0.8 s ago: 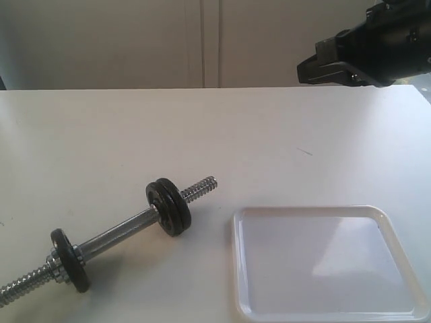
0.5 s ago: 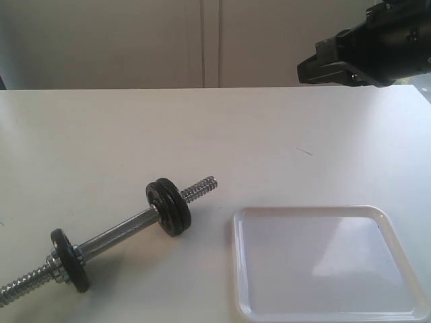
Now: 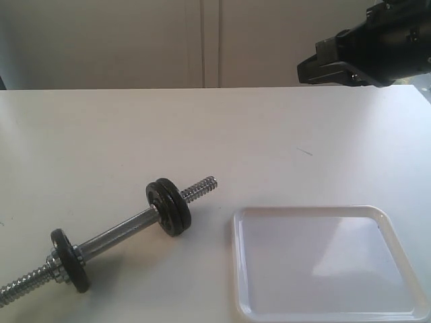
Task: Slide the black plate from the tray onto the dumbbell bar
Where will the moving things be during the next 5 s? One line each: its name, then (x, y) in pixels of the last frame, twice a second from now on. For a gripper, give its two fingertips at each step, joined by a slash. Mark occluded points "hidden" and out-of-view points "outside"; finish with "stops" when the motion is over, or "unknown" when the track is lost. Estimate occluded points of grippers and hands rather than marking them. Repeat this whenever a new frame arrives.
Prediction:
robot's right gripper: (298, 74)/(300, 74) (298, 74)/(300, 74) (299, 71)/(301, 71) outside outside outside outside outside outside outside outside

